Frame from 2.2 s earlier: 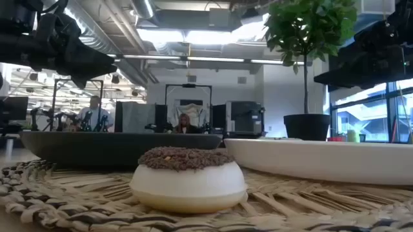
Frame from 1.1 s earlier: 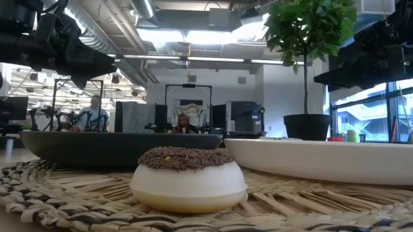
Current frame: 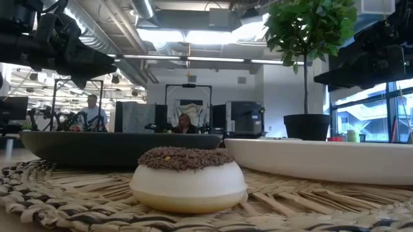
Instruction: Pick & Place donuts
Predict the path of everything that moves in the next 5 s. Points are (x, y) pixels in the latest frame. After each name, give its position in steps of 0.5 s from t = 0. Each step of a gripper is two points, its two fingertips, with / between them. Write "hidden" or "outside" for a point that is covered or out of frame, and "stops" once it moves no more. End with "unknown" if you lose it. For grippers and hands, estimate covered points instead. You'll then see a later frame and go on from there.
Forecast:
robot's left gripper: (117, 69)/(114, 62) (117, 69)/(114, 62) (117, 69)/(114, 62) (117, 69)/(114, 62) (117, 69)/(114, 62) (118, 66)/(117, 58) (87, 107)/(91, 101) (59, 143)/(65, 141) (64, 147)/(69, 145) (98, 122)/(98, 122) (150, 97)/(151, 96)

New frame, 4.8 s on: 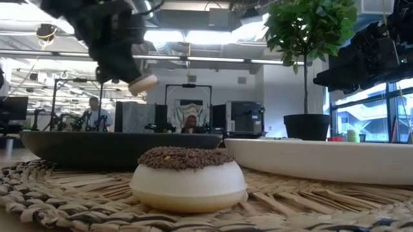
chocolate-drizzled donut: (143, 84) (139, 120) hidden hidden hidden hidden hidden hidden hidden hidden hidden
robot's left gripper: (142, 87)/(142, 86) (142, 126)/(142, 126) (137, 136)/(137, 136) (132, 138)/(132, 137) (131, 131)/(131, 126) (196, 107)/(199, 104) (195, 121)/(199, 118) (191, 126)/(199, 123) (188, 136)/(195, 135) (187, 149)/(193, 149) (184, 115)/(184, 115)

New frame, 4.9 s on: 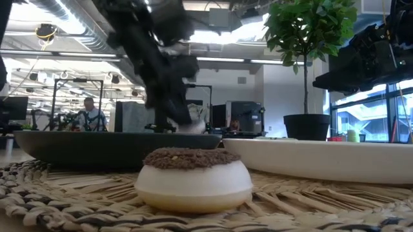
purple-iced donut: (190, 128) (143, 127) (96, 125) (105, 138) (106, 141) hidden hidden hidden hidden hidden hidden
robot's left gripper: (188, 126)/(189, 125) (141, 97)/(141, 96) (99, 128)/(99, 127) (107, 141)/(107, 140) (106, 142)/(106, 139) (105, 139)/(108, 132) outside/(3, 121) outside outside outside outside

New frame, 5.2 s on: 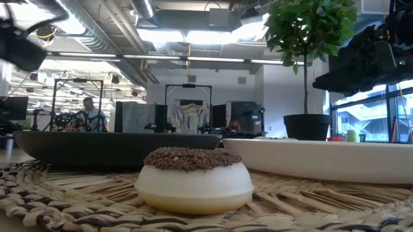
orange-iced donut: hidden (121, 74) (175, 103) (169, 115) (164, 128) (162, 132) (160, 137) (158, 141) stops
robot's left gripper: outside (124, 74)/(124, 74) (178, 101)/(178, 101) (166, 122)/(166, 122) (168, 122)/(168, 122) (163, 135)/(163, 135) (163, 135)/(163, 135) (160, 136)/(159, 135) (156, 134)/(154, 135) (154, 131)/(152, 130) (172, 69)/(172, 67)

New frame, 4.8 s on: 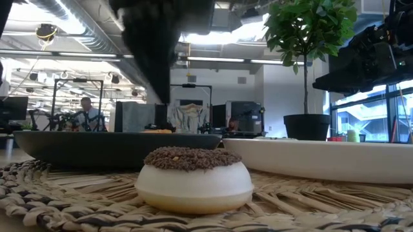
green-iced donut: (275, 148) (275, 148) (275, 148) (275, 148) (275, 148) (275, 147) (274, 143) (272, 120) (291, 98) (296, 125) (299, 143)
chocolate crumb donut: (194, 180) (194, 180) (194, 180) (194, 180) (194, 180) (197, 180) (212, 179) (218, 179) stops
robot's left gripper: (166, 104)/(165, 102) (164, 59)/(166, 56) (173, 48)/(175, 44) outside (177, 17)/(174, 7) stops
robot's right gripper: (317, 80)/(314, 83) (317, 80)/(314, 83) (314, 84)/(314, 91) (310, 84)/(308, 88) (297, 92)/(294, 97) (276, 129)/(274, 131) (269, 141)/(269, 141) (263, 116)/(263, 116) (284, 87)/(284, 87) (289, 122)/(288, 122) (291, 132)/(290, 130)

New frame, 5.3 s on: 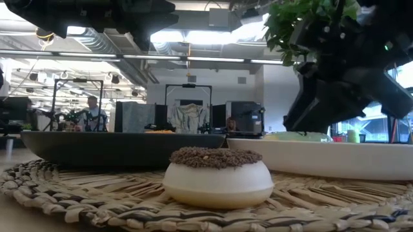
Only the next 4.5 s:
pale yellow donut: hidden hidden hidden hidden hidden hidden (392, 139) (382, 141) (372, 144) (363, 146)
robot's right gripper: (292, 130)/(286, 122) (381, 107)/(364, 101) outside outside/(408, 142) outside outside (411, 129)/(410, 129) (373, 79)/(370, 80) (379, 130)/(375, 129) (411, 141)/(390, 139)

